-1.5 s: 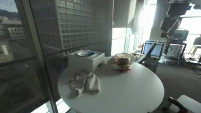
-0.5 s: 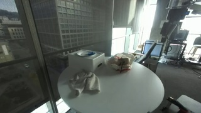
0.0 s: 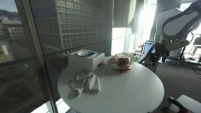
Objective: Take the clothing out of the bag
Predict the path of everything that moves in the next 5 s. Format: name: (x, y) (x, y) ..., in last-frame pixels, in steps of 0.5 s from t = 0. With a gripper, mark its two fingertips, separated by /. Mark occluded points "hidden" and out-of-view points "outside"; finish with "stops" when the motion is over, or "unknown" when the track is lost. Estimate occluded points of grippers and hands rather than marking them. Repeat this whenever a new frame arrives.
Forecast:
pink clothing: (122, 61) (122, 61) (122, 61) (122, 61) (122, 61) (124, 62) (123, 59) (110, 54) (99, 66) (103, 81) (104, 86)
brown block with black cord: (124, 61) (124, 61) (124, 61) (124, 61) (124, 61) (126, 60) (124, 50) (111, 42) (104, 51) (112, 71) (114, 86)
gripper: (163, 62)/(154, 66) (147, 59)/(139, 62) (137, 59)/(129, 62) (129, 59)/(122, 61) (126, 62)/(122, 62) (128, 62)/(125, 62) (125, 52)/(123, 52) (113, 42)/(110, 42) (104, 50)/(101, 50) (111, 71)/(109, 72) (115, 78)/(113, 80)

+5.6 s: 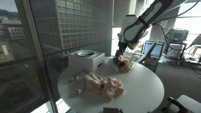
red plush radish with green leaves: (120, 63) (120, 63) (120, 63) (120, 63) (120, 63) (119, 60) (112, 60) (104, 64) (106, 72) (111, 74) (111, 74)
gripper: (121, 55)/(117, 60) (129, 59)/(123, 63) (129, 63)/(122, 66) (127, 63)/(120, 65) (125, 64)/(121, 65) (123, 60)/(122, 61) (115, 53)/(114, 53) (107, 59)/(106, 59) (112, 69)/(109, 69) (125, 59)/(119, 60) (129, 64)/(122, 67)

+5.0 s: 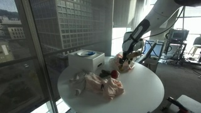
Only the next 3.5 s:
small yellow-green toy: (121, 67) (121, 67) (121, 67) (121, 67) (121, 65) (120, 58) (113, 67) (112, 72)
gripper: (129, 64)/(122, 67) (127, 66)/(121, 69) (125, 66)/(119, 69) (124, 68)/(120, 70) (125, 66)/(122, 68) (122, 56)/(120, 58) (114, 65)/(112, 67) (112, 69)/(109, 70)

